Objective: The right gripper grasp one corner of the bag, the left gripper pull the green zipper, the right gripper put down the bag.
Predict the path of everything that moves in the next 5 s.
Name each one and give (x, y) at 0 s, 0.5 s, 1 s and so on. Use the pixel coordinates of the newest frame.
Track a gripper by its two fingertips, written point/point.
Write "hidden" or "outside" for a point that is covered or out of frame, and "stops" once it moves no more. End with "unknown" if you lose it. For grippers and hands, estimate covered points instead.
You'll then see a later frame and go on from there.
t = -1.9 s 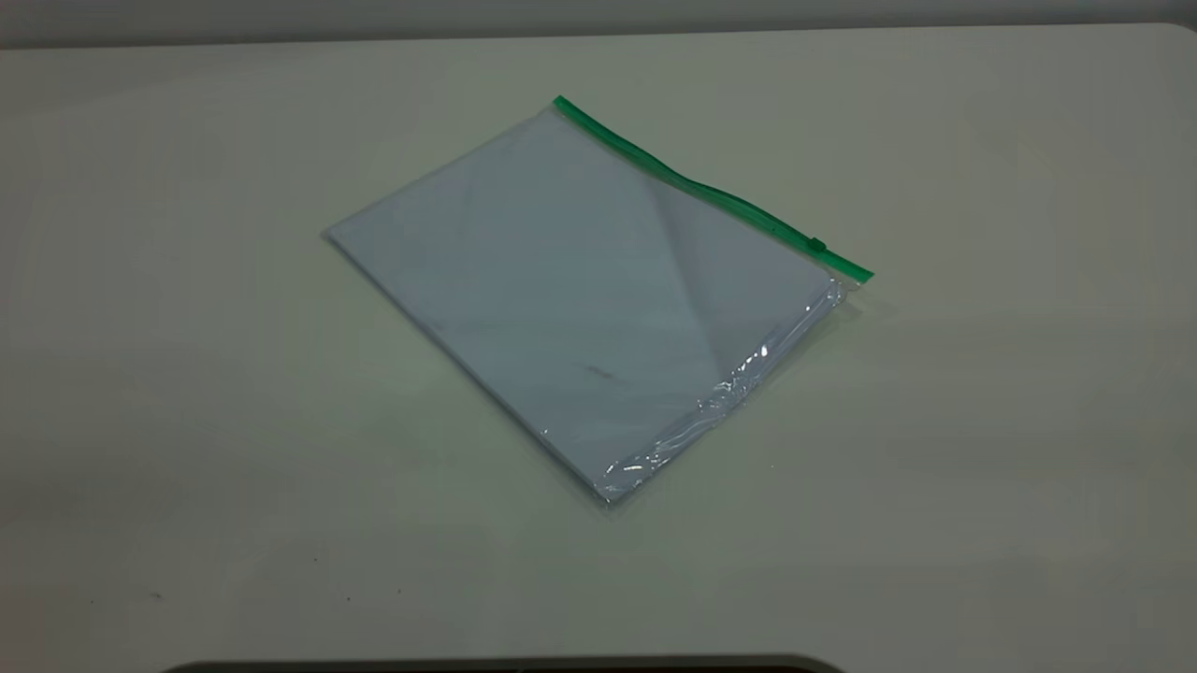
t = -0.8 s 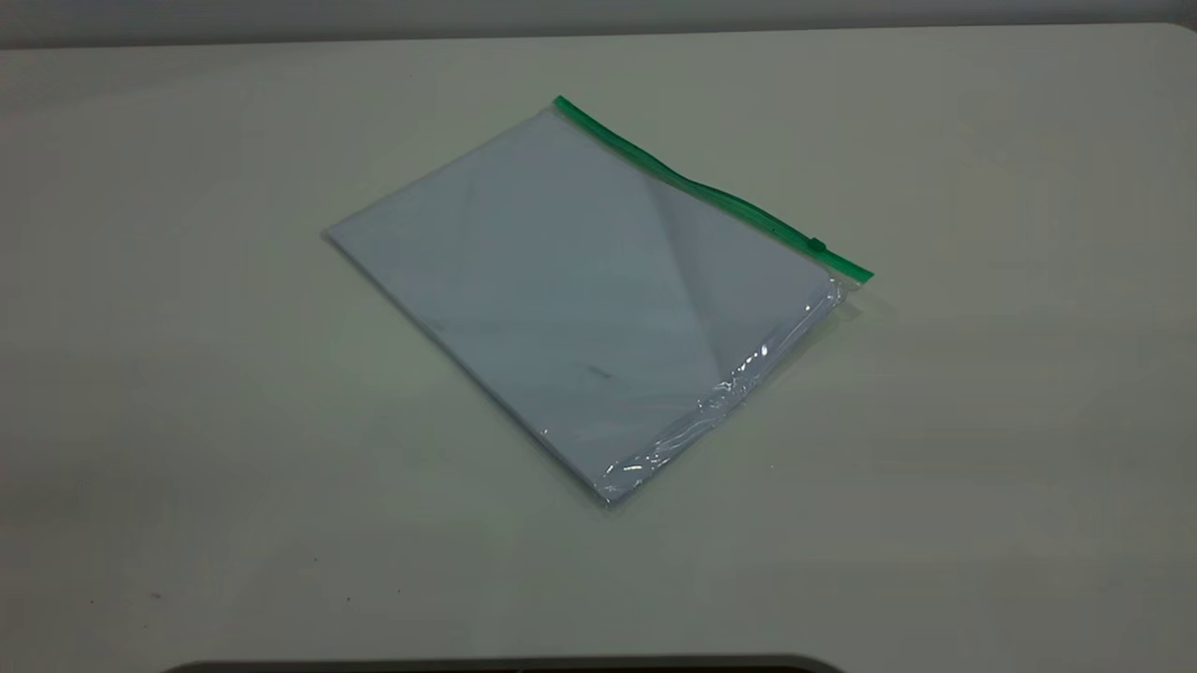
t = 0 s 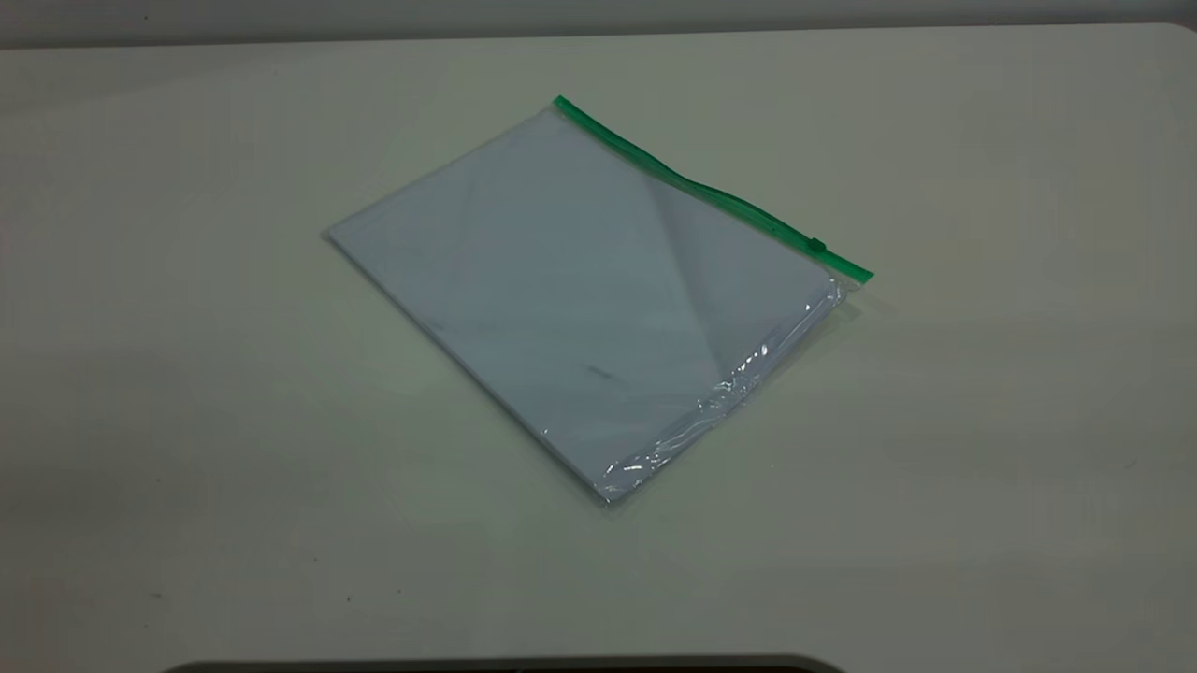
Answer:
clear plastic bag with green zipper: (591, 288) (591, 288) (591, 288) (591, 288) (591, 288) (591, 288) (591, 288) (591, 288) (582, 287) (558, 286) (535, 291)
robot's left gripper: outside outside outside outside outside outside outside outside outside outside outside/(481, 0)
robot's right gripper: outside outside outside (977, 208)/(1040, 225) (849, 274)/(894, 290) (810, 307)/(847, 320) (789, 288)/(823, 302) (791, 292)/(807, 299) (791, 289)/(798, 293) (750, 264)/(752, 265) (687, 238)/(689, 237)

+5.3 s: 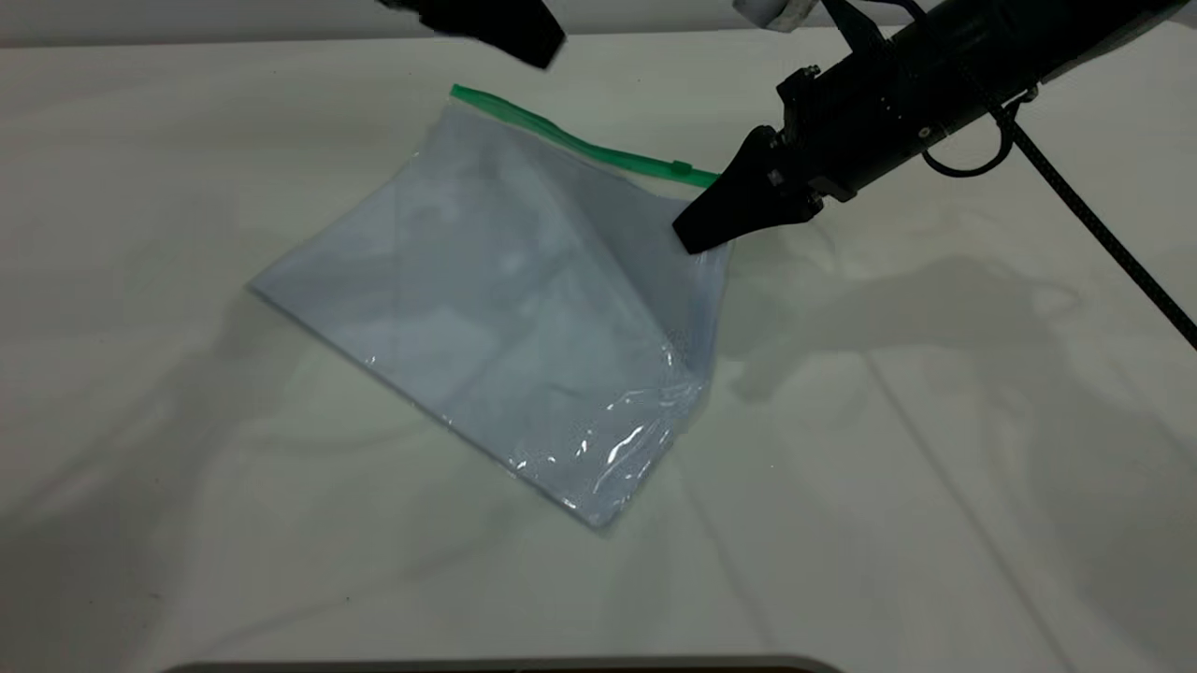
clear plastic bag with green zipper: (520, 295) (496, 296) (494, 299) (494, 299) (494, 300) (494, 302) (501, 300) (511, 297) (528, 299) (549, 296) (562, 293)
robot's left gripper: (514, 29)/(554, 50) (607, 90)/(636, 123) (641, 113)/(666, 149) (664, 145)/(686, 177) (674, 144)/(688, 165) (675, 156)/(684, 169) (673, 162)/(676, 167) (676, 152)/(680, 157) (670, 150)/(673, 156) (656, 133)/(660, 139) (585, 115)/(589, 121)
robot's right gripper: (686, 236)/(687, 235) (679, 217)/(680, 216) (671, 223)/(672, 222) (671, 224)/(672, 223) (671, 224)/(672, 223) (673, 226)/(674, 225) (674, 225)/(675, 224) (691, 210)/(692, 209) (702, 202)/(703, 201) (744, 181)/(745, 181) (752, 170)/(753, 169)

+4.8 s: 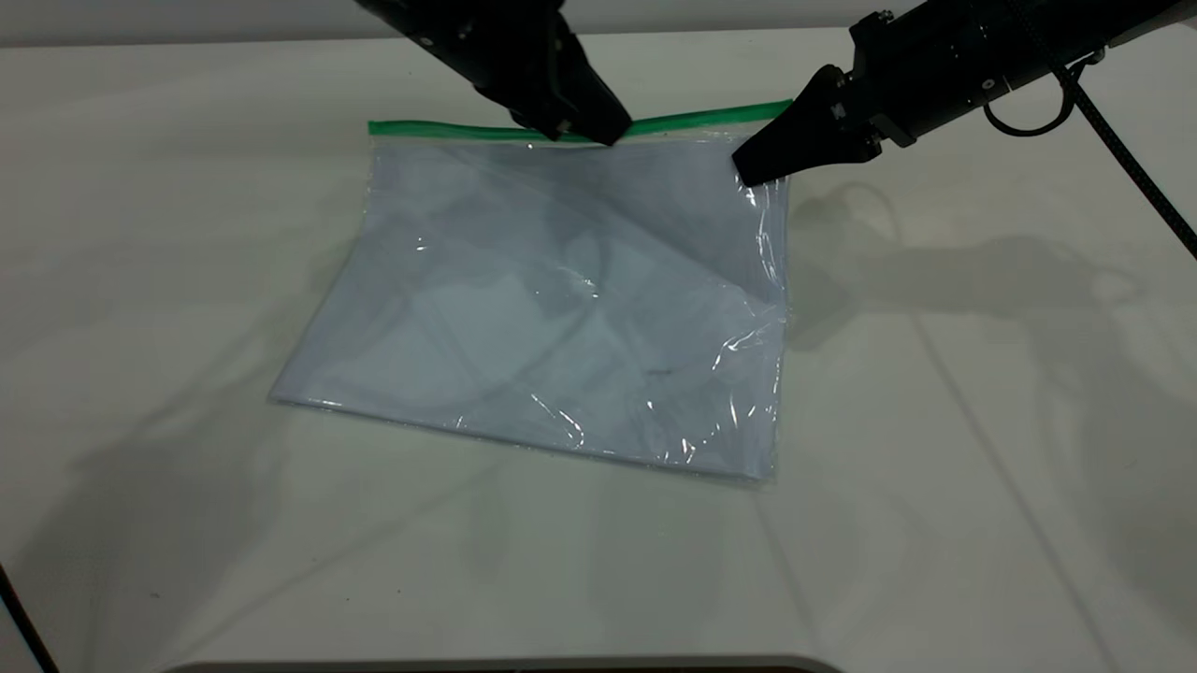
clear plastic bag with green zipper: (563, 293) (559, 291) (572, 291) (570, 290) (570, 290) (580, 292) (590, 295) (595, 294) (597, 310) stops
robot's left gripper: (608, 120)/(612, 126) (538, 111)/(541, 117) (429, 124)/(433, 130) (387, 122)/(392, 129) (363, 124)/(368, 131) (356, 123)/(361, 130) (306, 116)/(312, 125) (304, 31)/(322, 50) outside outside outside
robot's right gripper: (753, 172)/(754, 172) (753, 167)/(755, 167) (771, 171)/(773, 171) (771, 171)/(772, 170) (770, 169)/(771, 168) (767, 169)/(768, 168) (780, 175)/(782, 174) (782, 173)/(788, 170) (828, 112)/(873, 89) outside outside

